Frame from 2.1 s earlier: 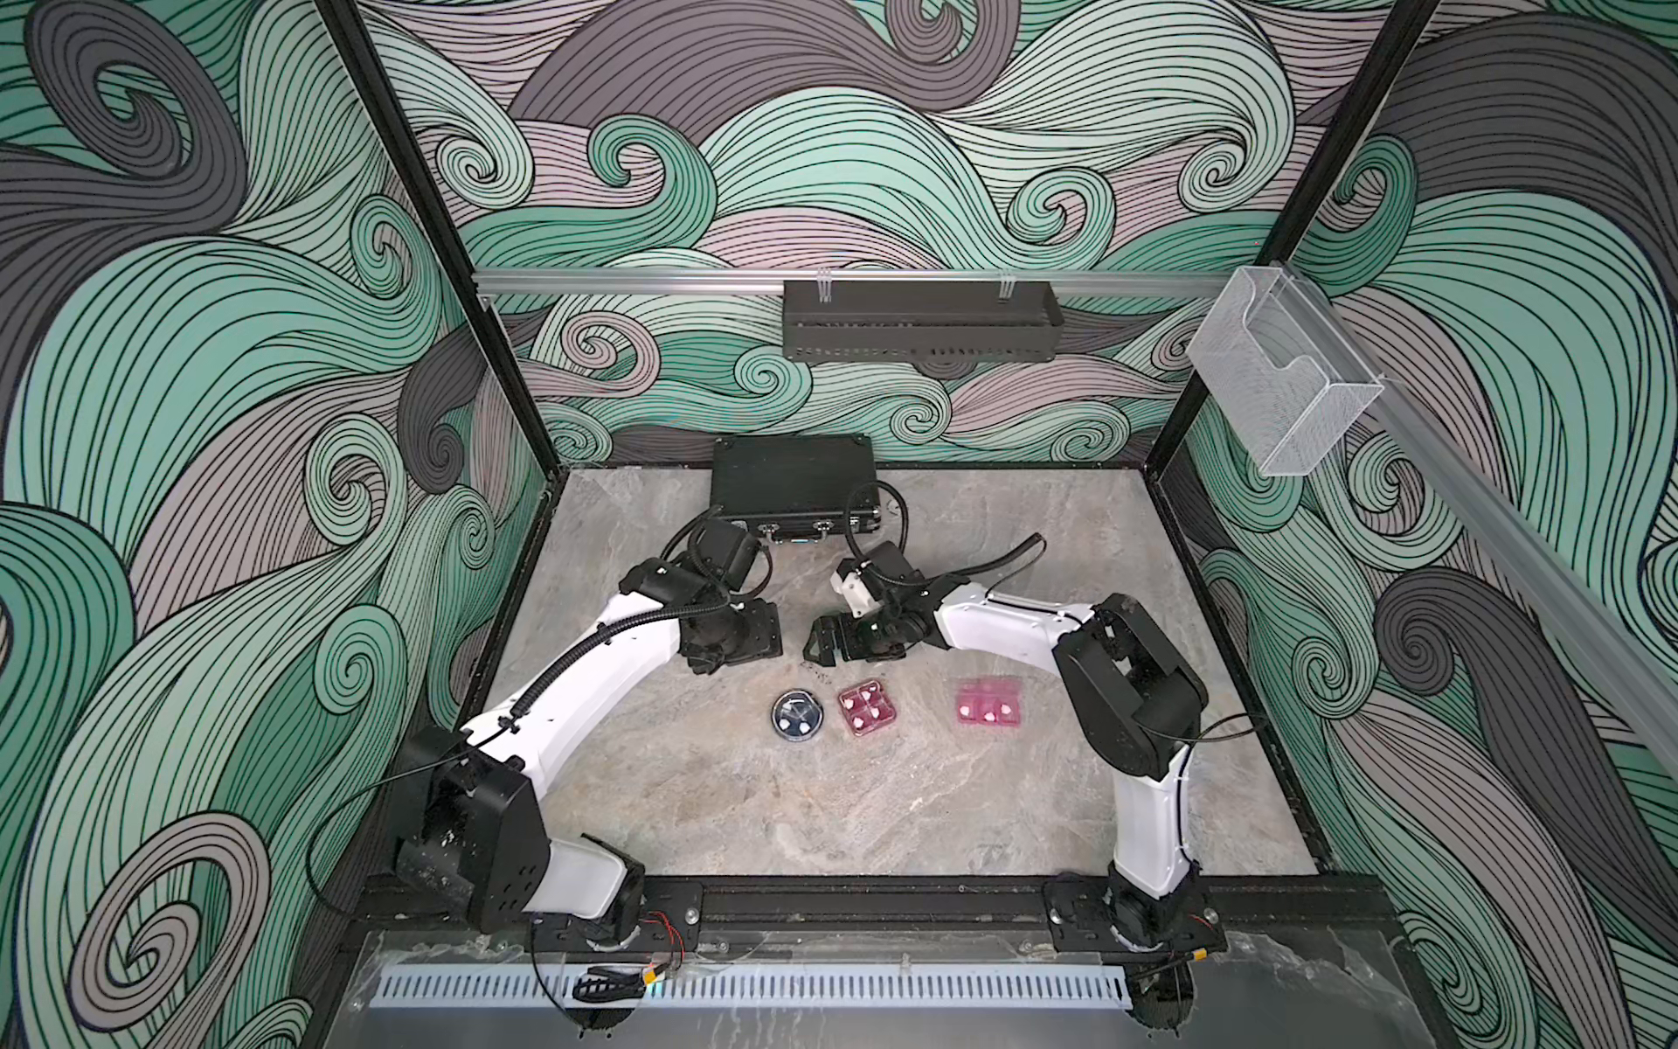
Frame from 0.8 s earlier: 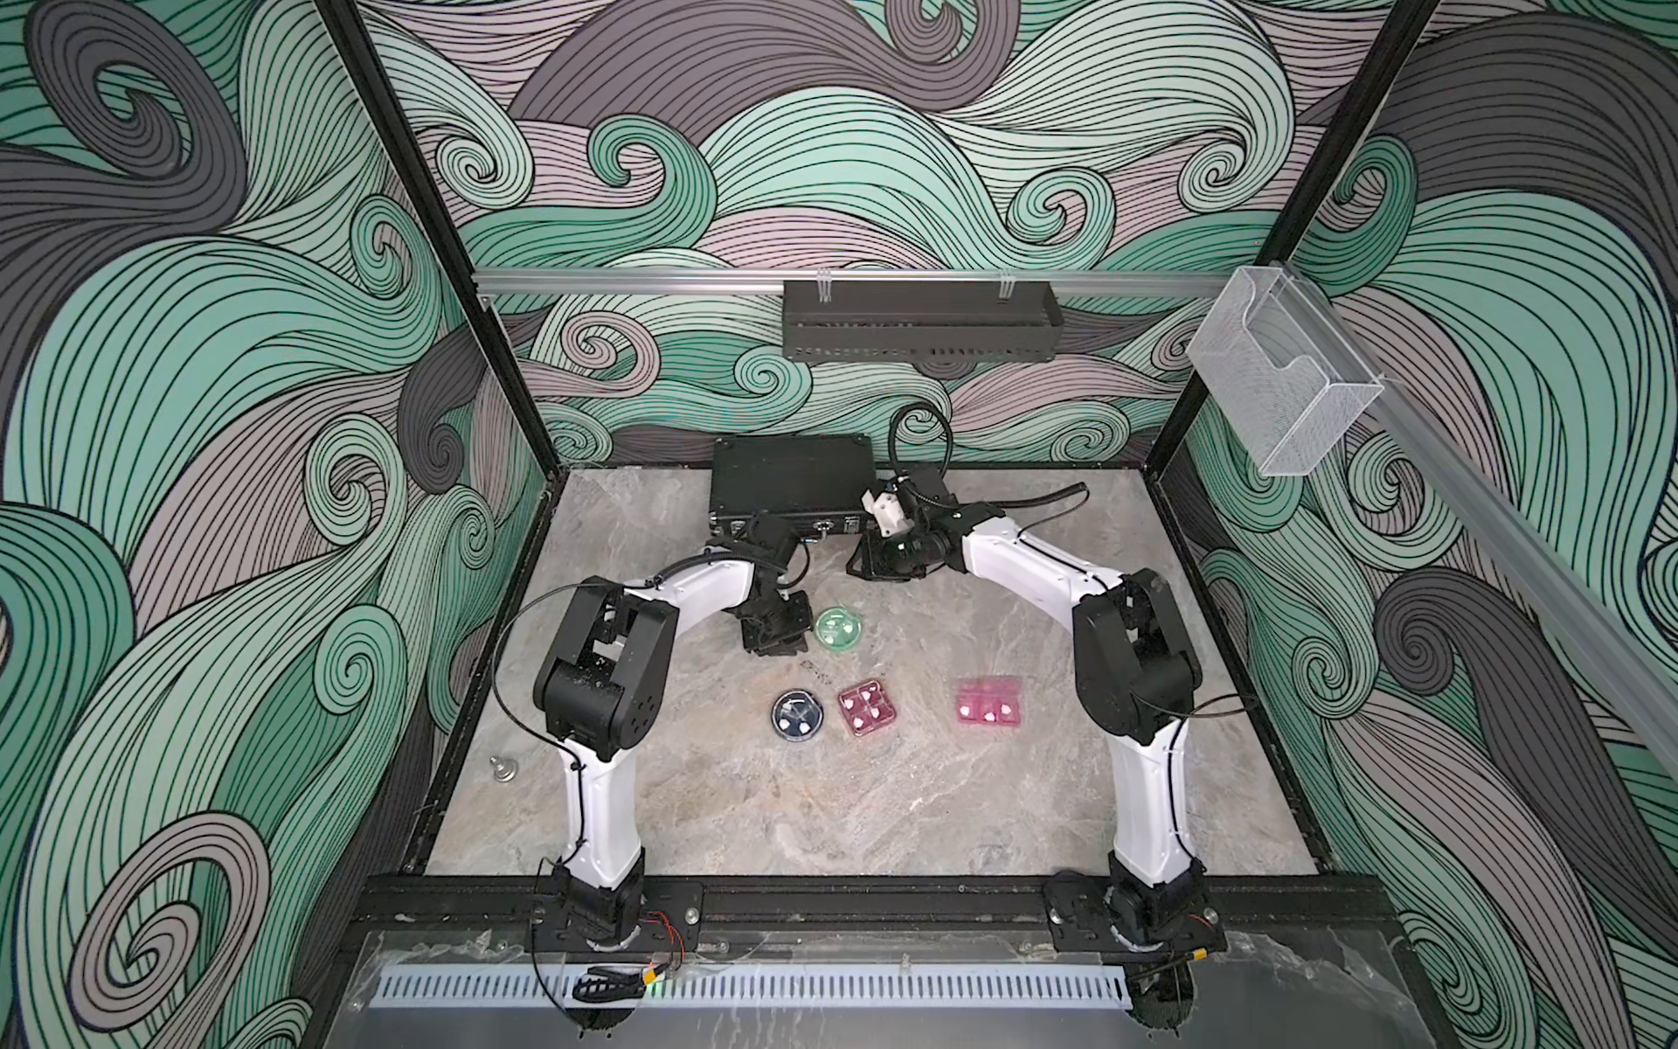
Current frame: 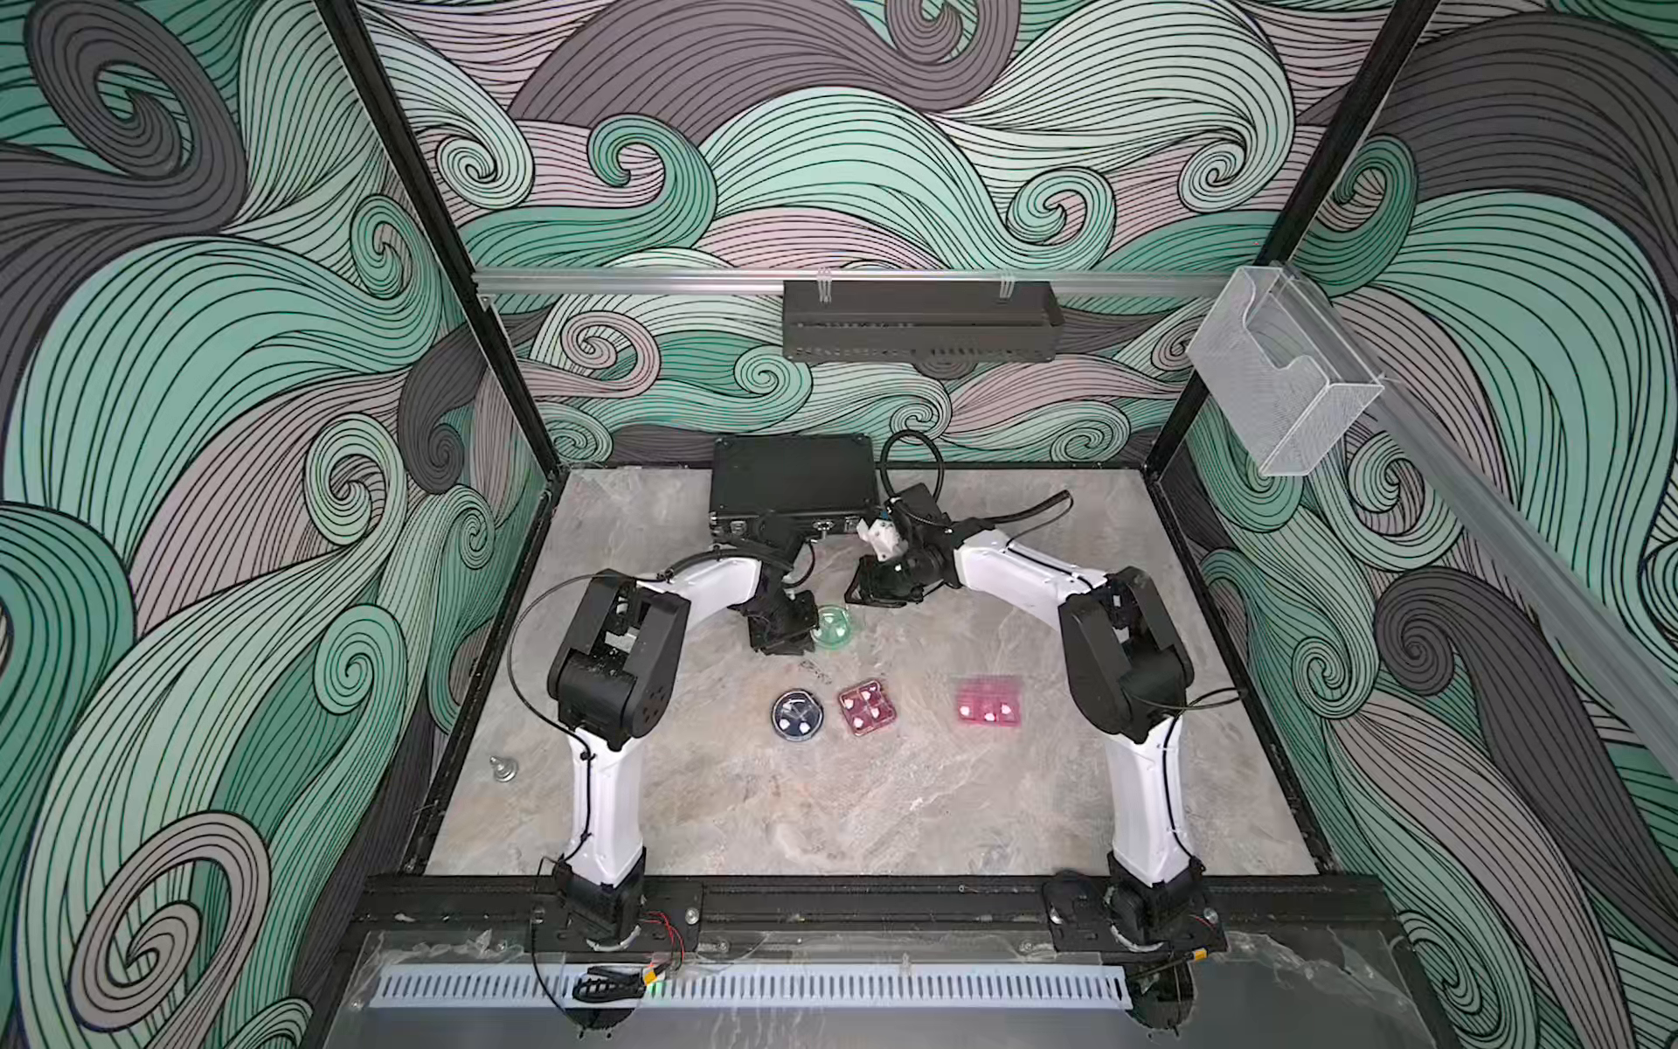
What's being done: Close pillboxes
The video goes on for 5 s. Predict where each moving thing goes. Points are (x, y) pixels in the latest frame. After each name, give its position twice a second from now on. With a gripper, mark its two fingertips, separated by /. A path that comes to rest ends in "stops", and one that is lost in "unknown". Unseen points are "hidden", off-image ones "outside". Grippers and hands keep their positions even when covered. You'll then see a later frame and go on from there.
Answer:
robot's left gripper: (805, 652)/(814, 649) (804, 650)/(813, 647) (803, 648)/(811, 645) (803, 645)/(813, 642) (804, 643)/(813, 640) (790, 637)/(802, 633) (767, 616)/(788, 609) (751, 620)/(774, 611) (746, 628)/(770, 619) stops
robot's right gripper: (846, 598)/(857, 599) (843, 586)/(864, 587) (848, 584)/(858, 585) (843, 589)/(851, 590) (826, 607)/(836, 607) (827, 611)/(838, 612) (826, 604)/(844, 599) (825, 620)/(843, 612) (819, 628)/(836, 619) (818, 628)/(834, 619) (808, 615)/(830, 605)

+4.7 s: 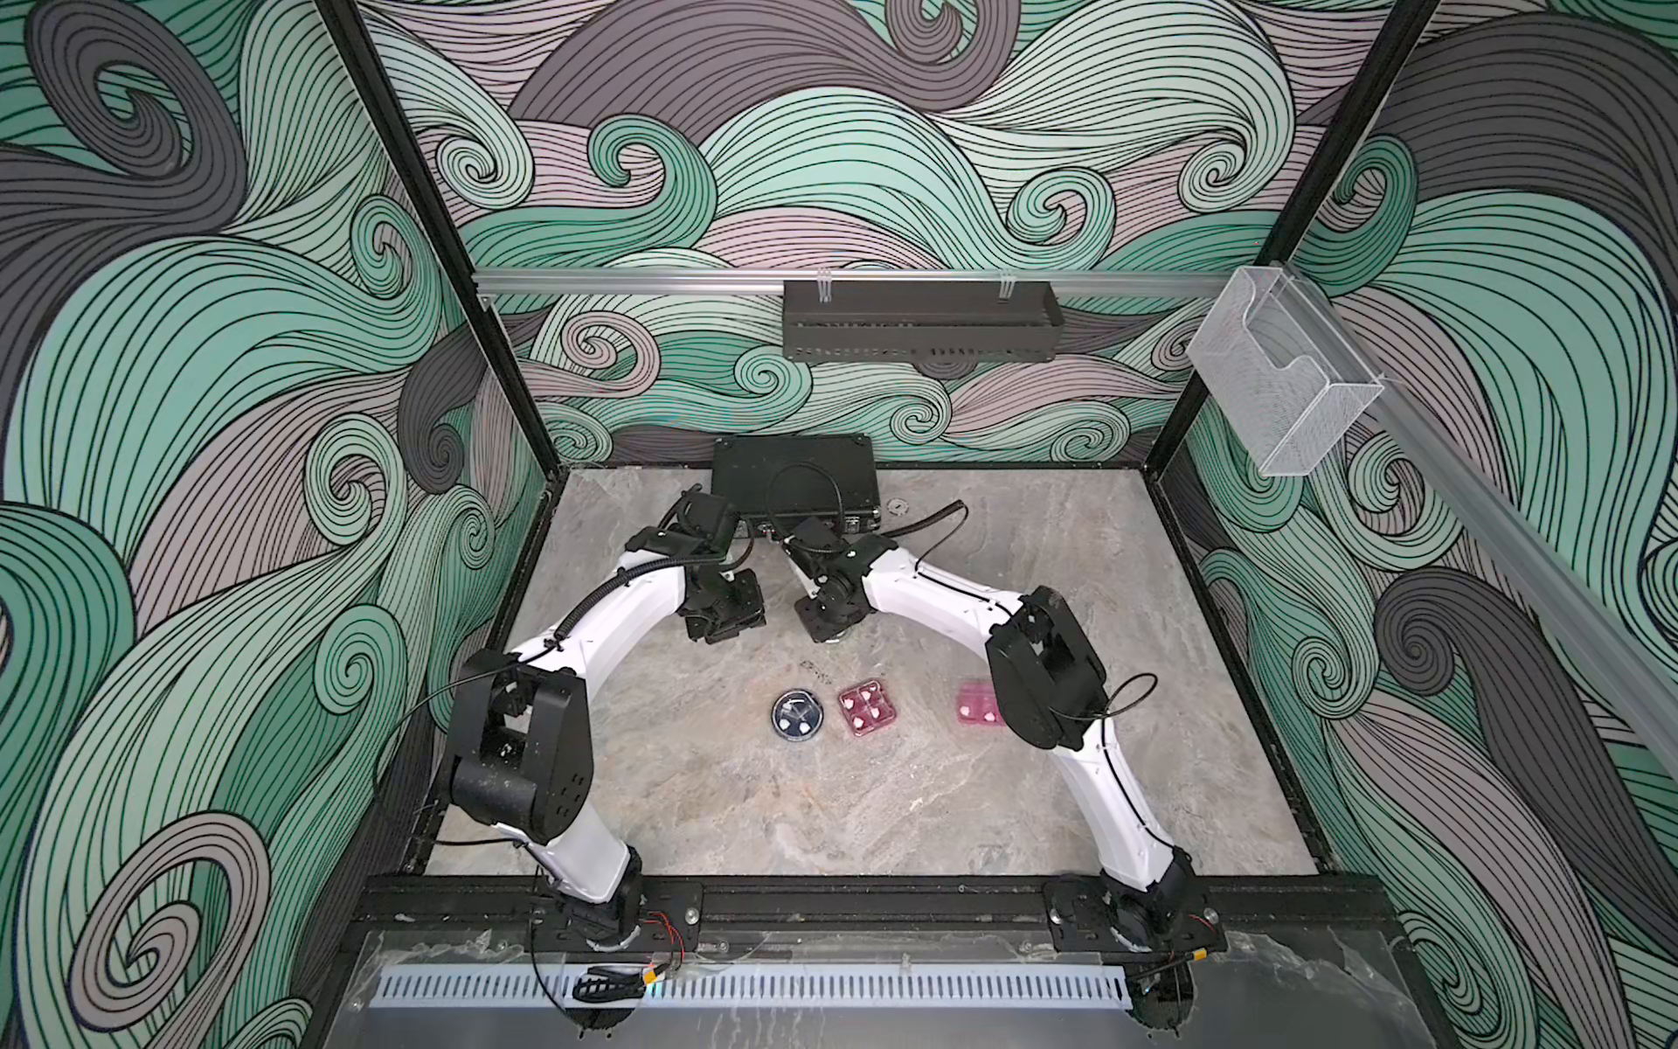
round green pillbox: hidden (829, 622) (829, 622) (819, 623) (796, 629) (765, 643) (752, 648) (752, 648) (750, 648) (739, 663) (737, 716)
robot's left gripper: (739, 631)/(763, 621) (737, 627)/(763, 616) (725, 627)/(769, 609) (721, 631)/(765, 613) (718, 636)/(762, 618) (699, 642)/(749, 621) (707, 652)/(757, 634) (728, 639)/(777, 631) (723, 651)/(775, 648) (718, 667)/(764, 664) (712, 720)/(761, 715)
robot's right gripper: (815, 627)/(832, 618) (812, 600)/(842, 590) (831, 614)/(867, 617) (819, 618)/(849, 622) (789, 630)/(815, 629) (754, 671)/(784, 662) (843, 599)/(895, 595) (913, 572)/(968, 574) (926, 573)/(981, 575) (926, 577)/(982, 580) (923, 588)/(977, 593)

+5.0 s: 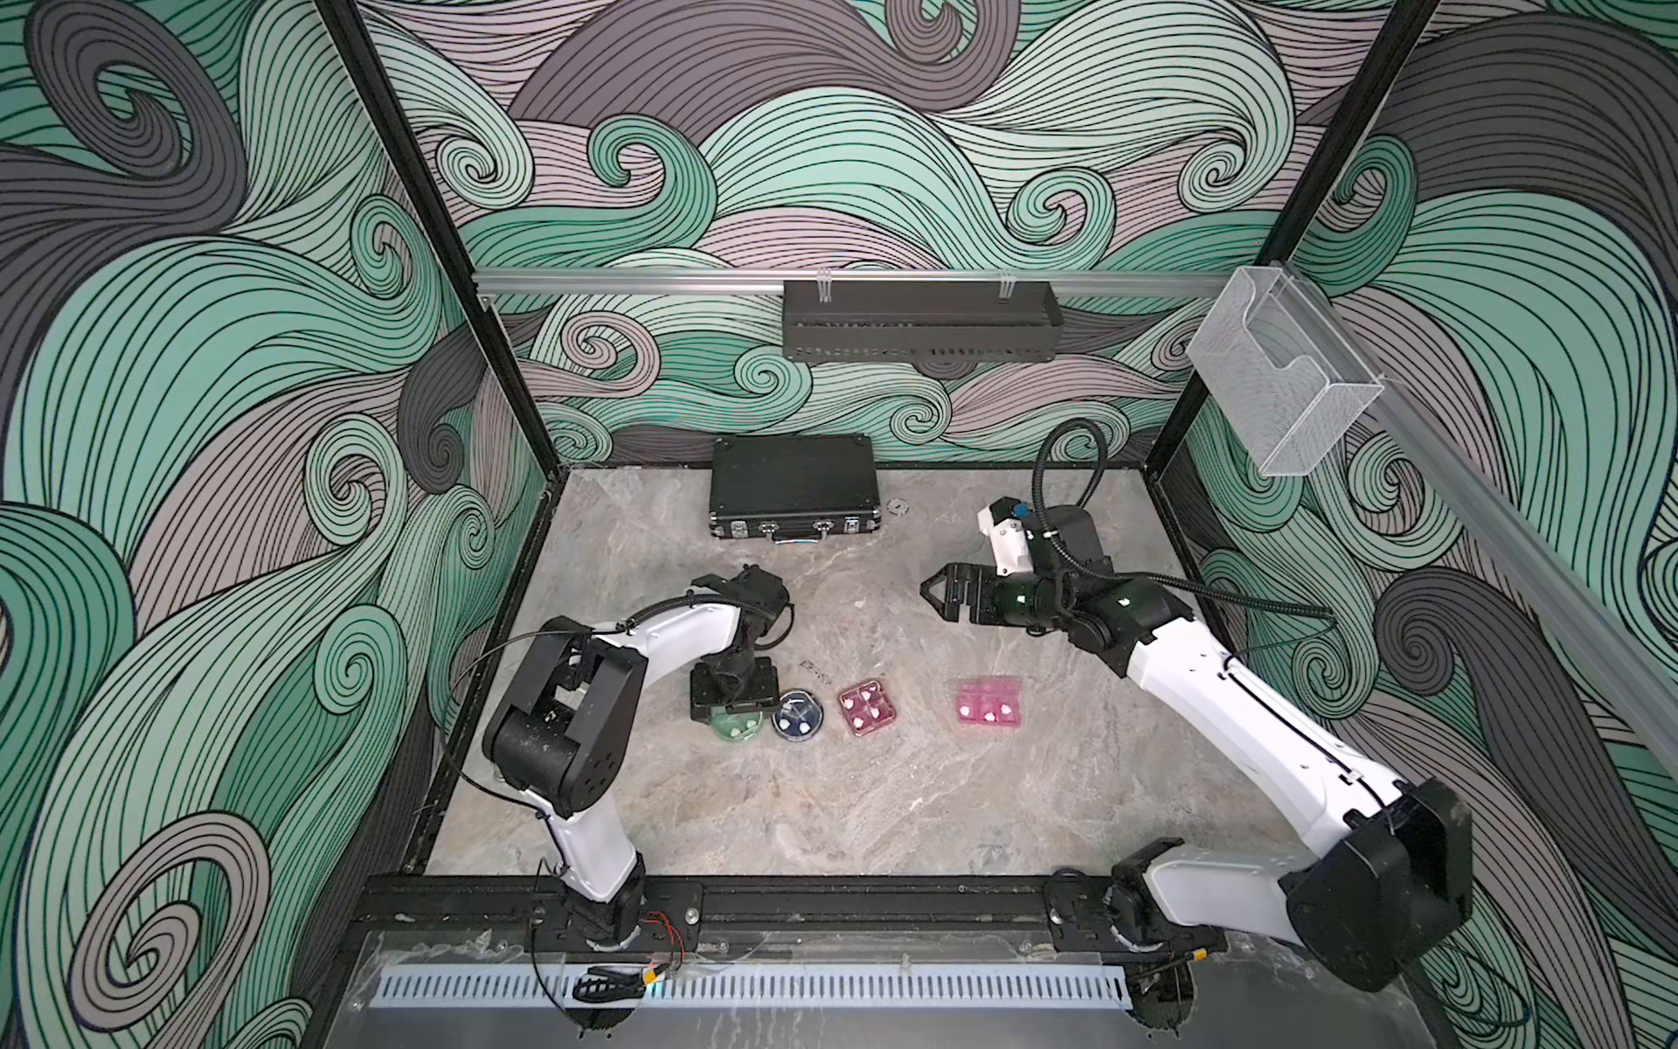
robot's left gripper: (712, 720)/(761, 715) (710, 707)/(768, 700) (767, 666)/(821, 659) (835, 657)/(885, 655) (840, 661)/(890, 660) (839, 663)/(889, 663) (835, 670)/(885, 670) (836, 671)/(886, 671) (842, 679)/(892, 676) stops
robot's right gripper: (923, 588)/(977, 594) (925, 598)/(980, 604) (964, 637)/(1023, 649) (1011, 651)/(1066, 682) (976, 623)/(1020, 655) (954, 639)/(999, 667) (951, 668)/(998, 694) (948, 707)/(997, 734) (949, 712)/(1001, 738) (962, 688)/(1014, 716) (942, 673)/(990, 700)

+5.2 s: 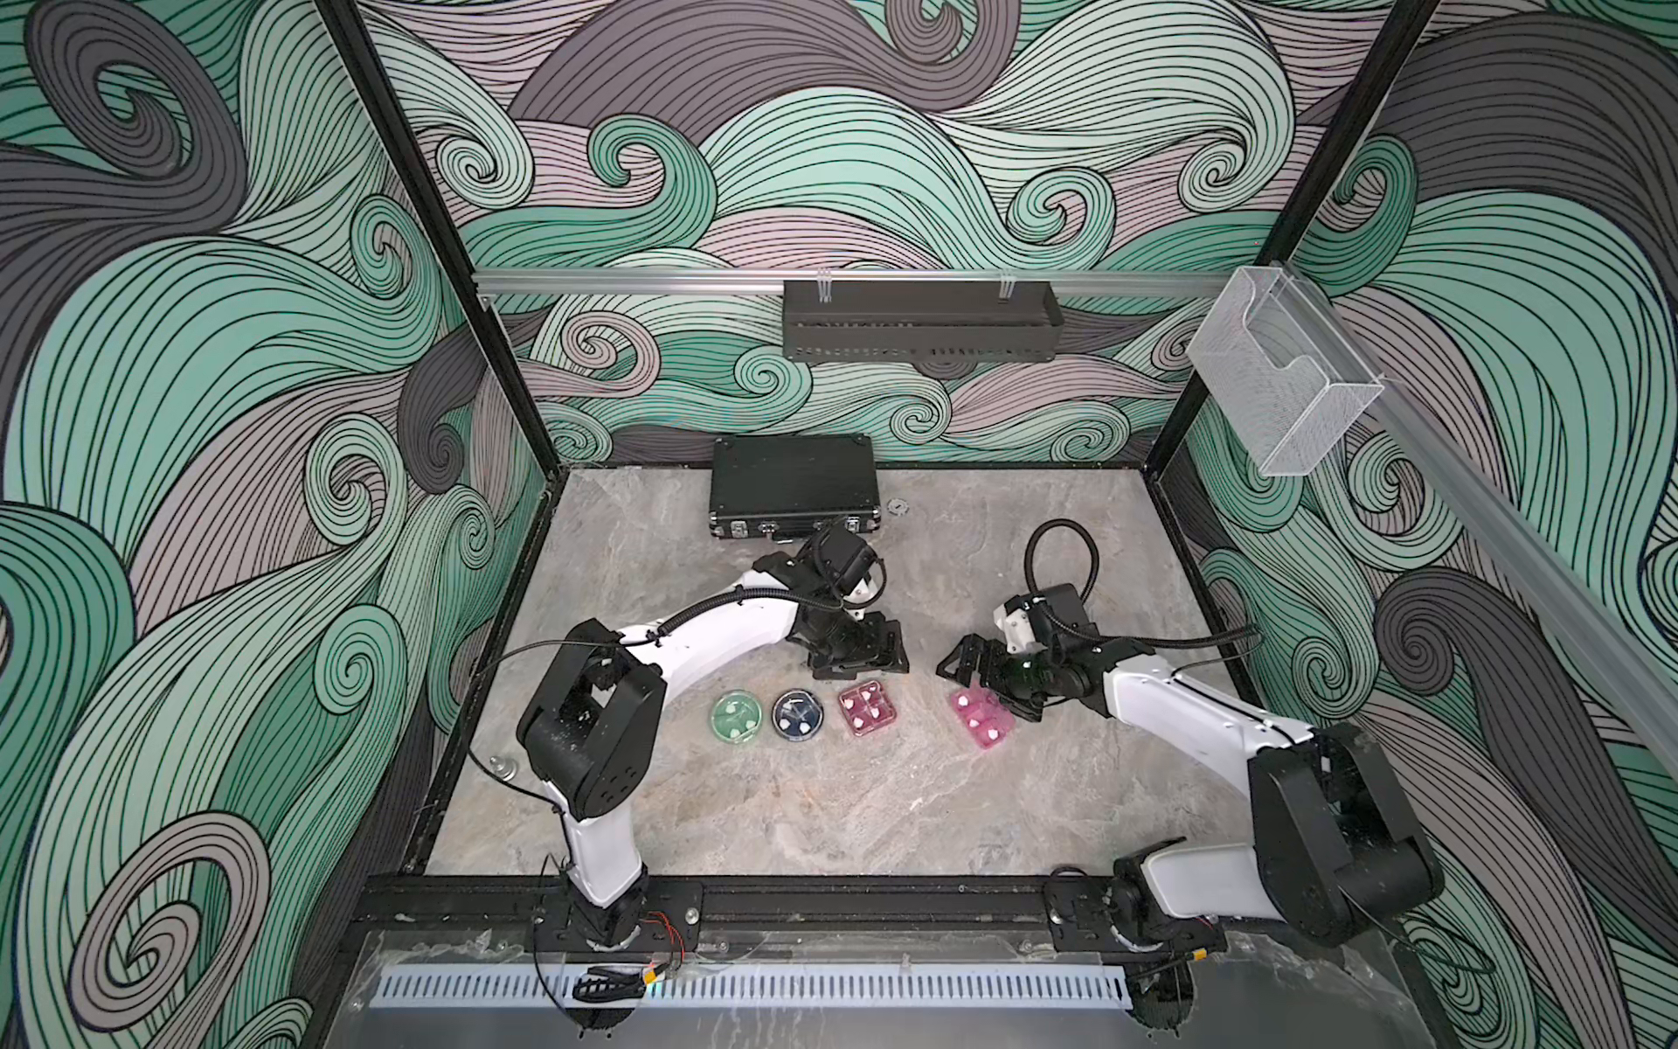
robot's left gripper: (859, 676)/(907, 669) (905, 679)/(950, 660) (935, 690)/(977, 668) (951, 702)/(993, 684) (957, 697)/(1000, 679) (957, 702)/(991, 689) (962, 701)/(983, 693) (958, 705)/(980, 698) (955, 705)/(972, 701) stops
robot's right gripper: (939, 670)/(986, 696) (955, 679)/(1003, 704) (962, 702)/(1008, 729) stops

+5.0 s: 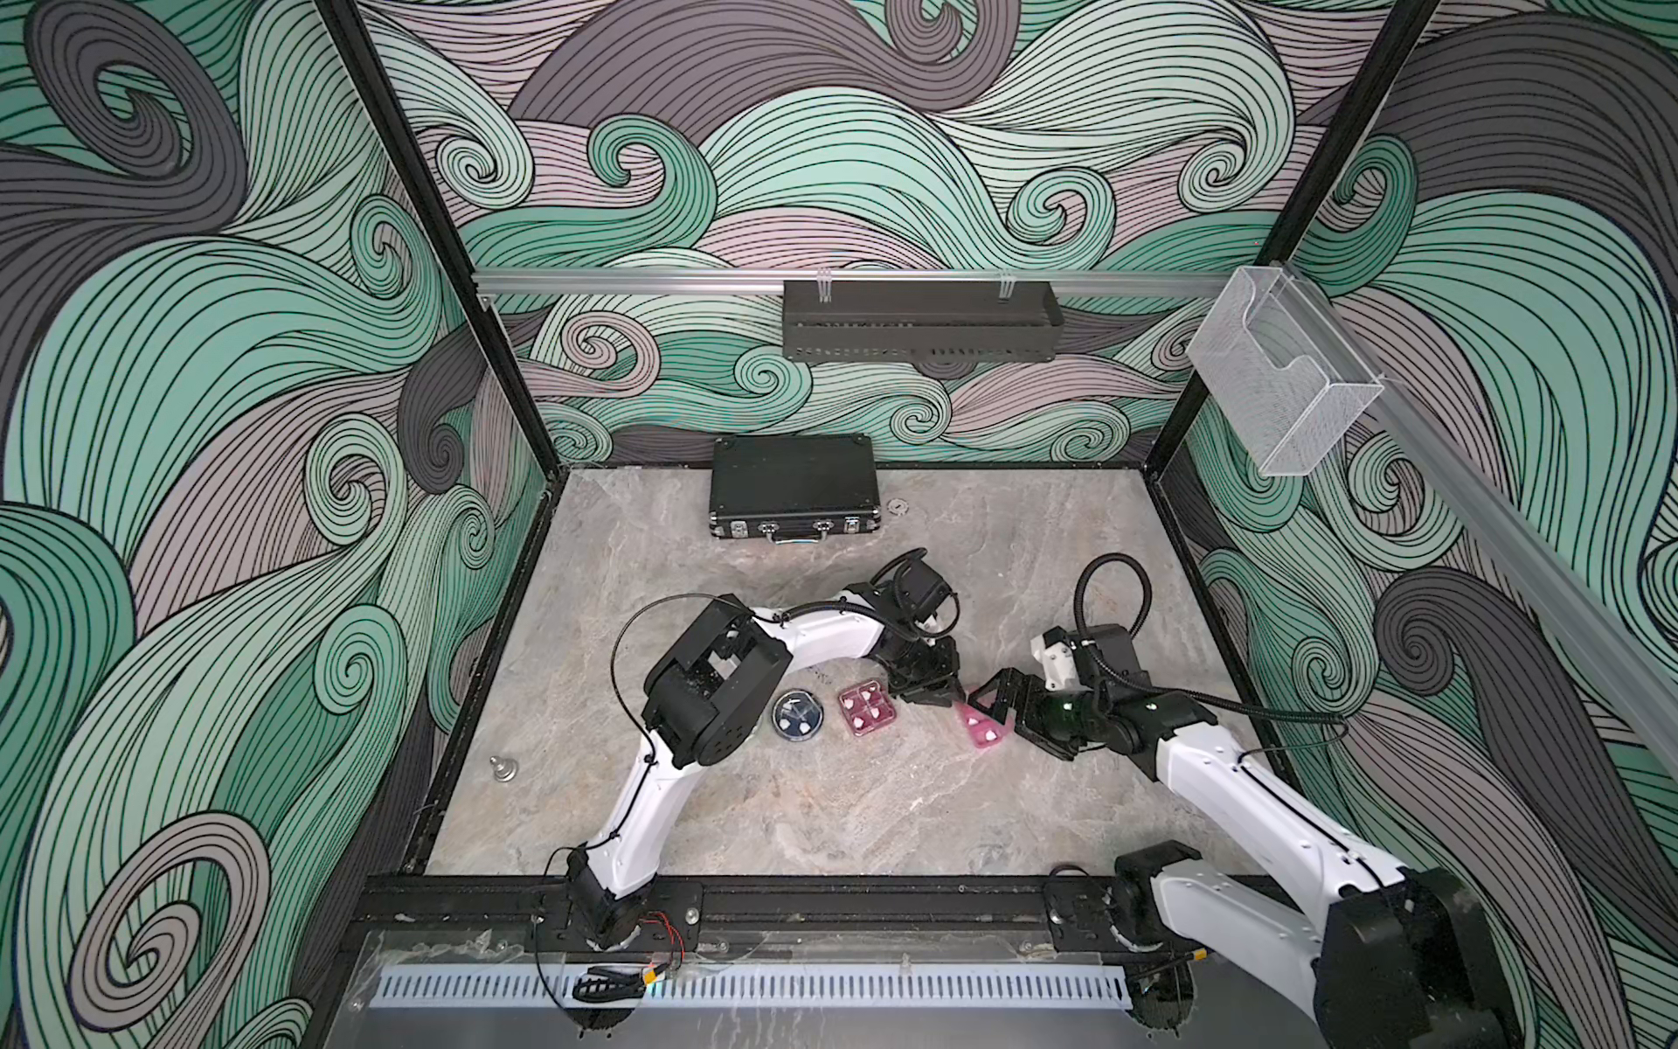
robot's right gripper: (970, 700)/(1014, 727) (985, 661)/(1007, 676) (977, 671)/(987, 678) (975, 684)/(983, 690) (976, 686)/(982, 692) (976, 686)/(982, 692) (976, 674)/(991, 685) (997, 680)/(1006, 687) (989, 701)/(1000, 710) stops

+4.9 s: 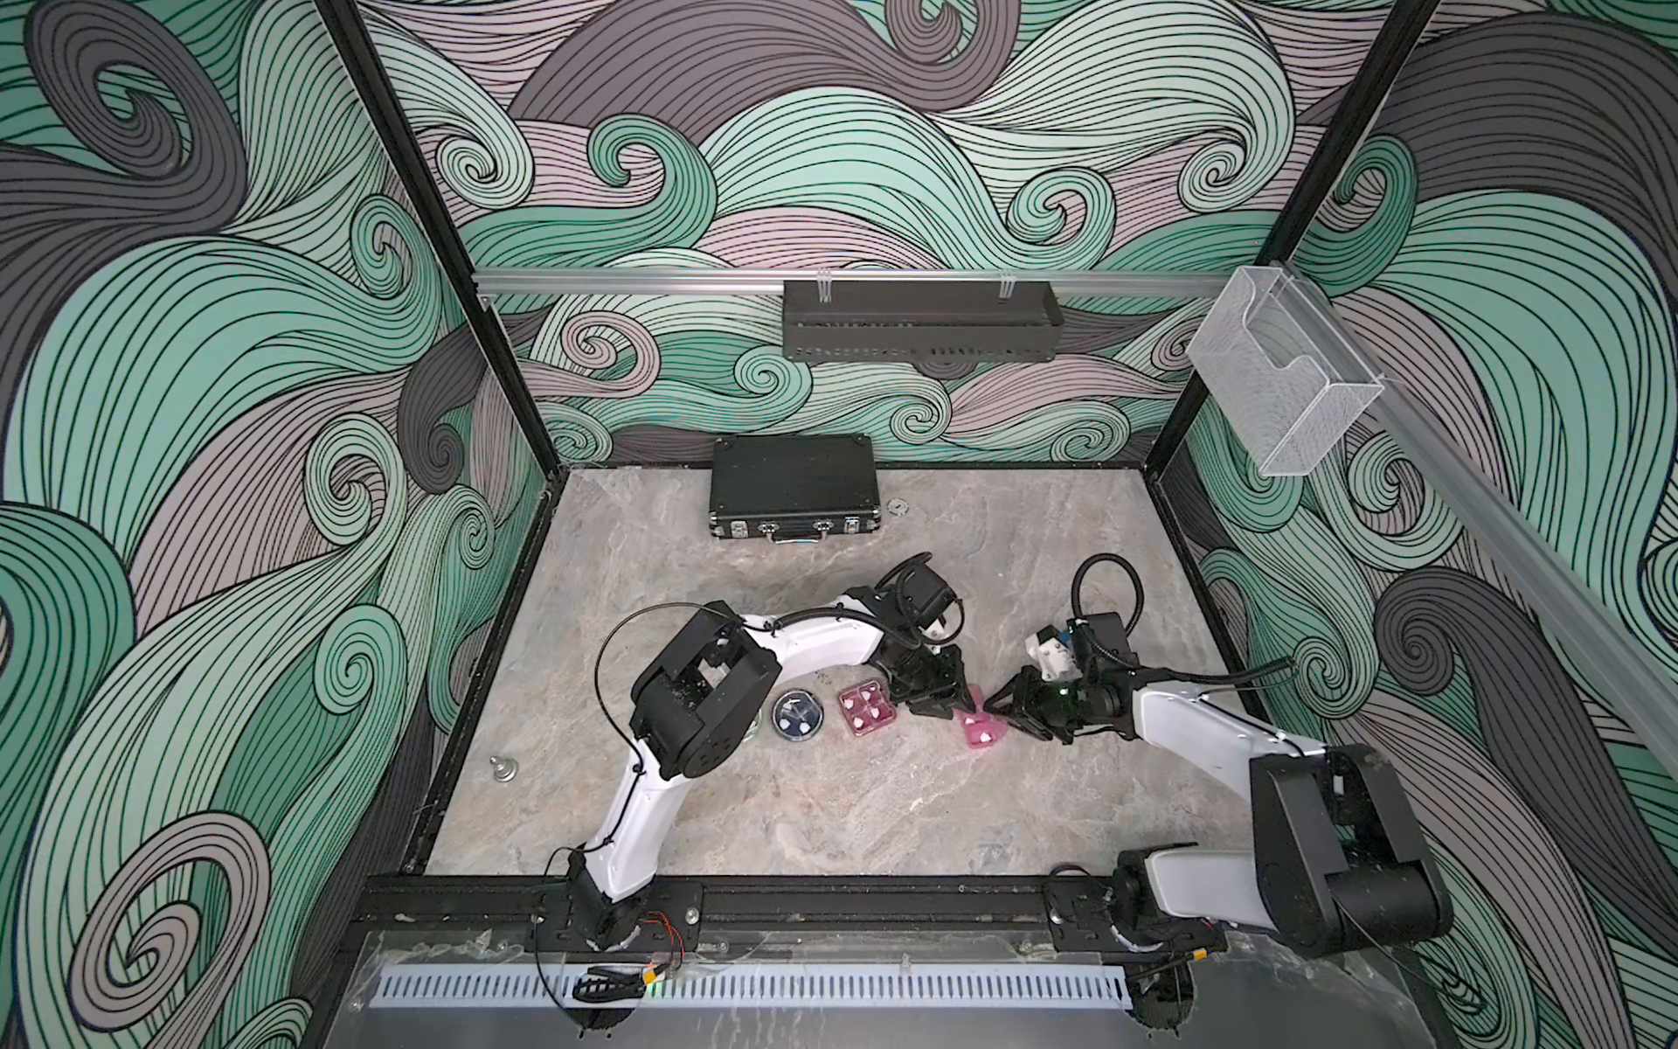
robot's right gripper: (984, 707)/(995, 715) (983, 710)/(993, 717) (980, 710)/(990, 716) (980, 710)/(988, 715) (979, 710)/(987, 715) (979, 710)/(986, 715) (976, 710)/(988, 718) (979, 687)/(999, 699) (1016, 694)/(1031, 704) (995, 713)/(1009, 723) (990, 710)/(1005, 720)

